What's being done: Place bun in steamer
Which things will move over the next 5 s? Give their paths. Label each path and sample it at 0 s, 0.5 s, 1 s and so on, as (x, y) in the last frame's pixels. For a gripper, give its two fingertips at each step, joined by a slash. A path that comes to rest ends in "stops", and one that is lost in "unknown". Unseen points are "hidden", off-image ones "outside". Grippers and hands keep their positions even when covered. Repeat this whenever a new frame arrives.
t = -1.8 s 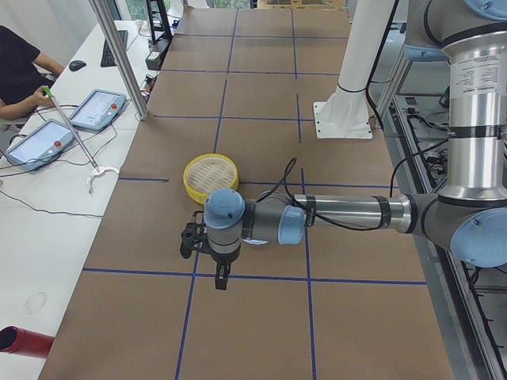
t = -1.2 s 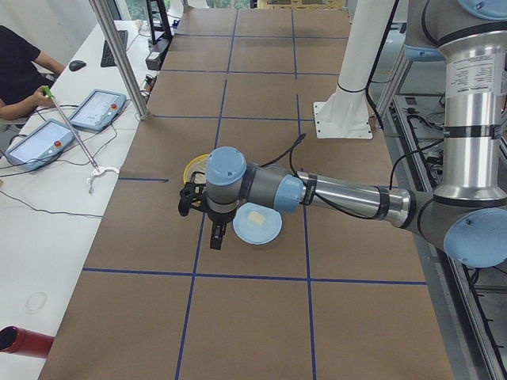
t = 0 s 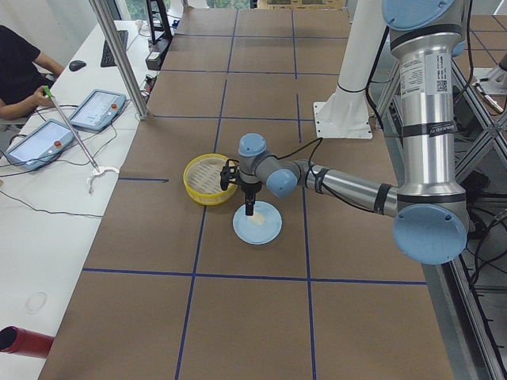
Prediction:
pale cream bun: (256, 218) (256, 218) (256, 218) (256, 218) (256, 218) (256, 218) (256, 217) (255, 210) (254, 203) (239, 186) (220, 166)
robot's left gripper: (249, 215)/(251, 196) (254, 228)/(256, 209) (257, 231)/(259, 211) (255, 228)/(258, 209) (255, 229)/(257, 211) (255, 226)/(257, 215) (256, 223)/(256, 218) (256, 215)/(256, 211) (252, 204)/(253, 200) (229, 186)/(230, 182) (213, 163)/(215, 159)

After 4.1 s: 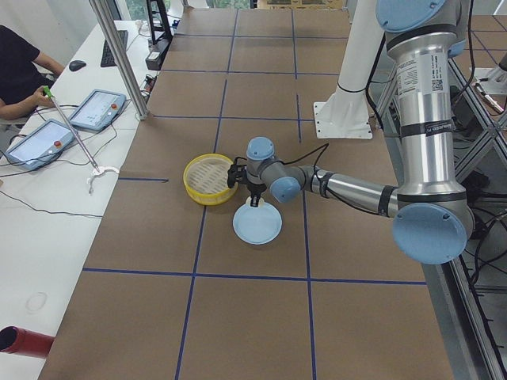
pale cream bun: (254, 201) (235, 181) (215, 161) (211, 162) (211, 167) (211, 172) (215, 175) hidden hidden hidden (215, 175)
robot's left gripper: (249, 202)/(250, 198) (224, 179)/(226, 175) (212, 162)/(214, 159) (208, 174)/(210, 171) (210, 180)/(212, 176) (215, 180)/(216, 177) (214, 182)/(218, 175) (209, 179)/(216, 164) (208, 167)/(217, 151) (199, 200)/(212, 181) (211, 262)/(224, 236)

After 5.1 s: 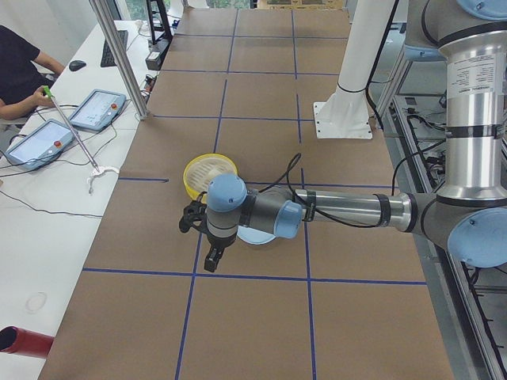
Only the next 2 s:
robot's left gripper: (214, 269)/(226, 243) (226, 284)/(236, 256) (230, 285)/(238, 256) (236, 286)/(242, 256) (236, 285)/(242, 256)

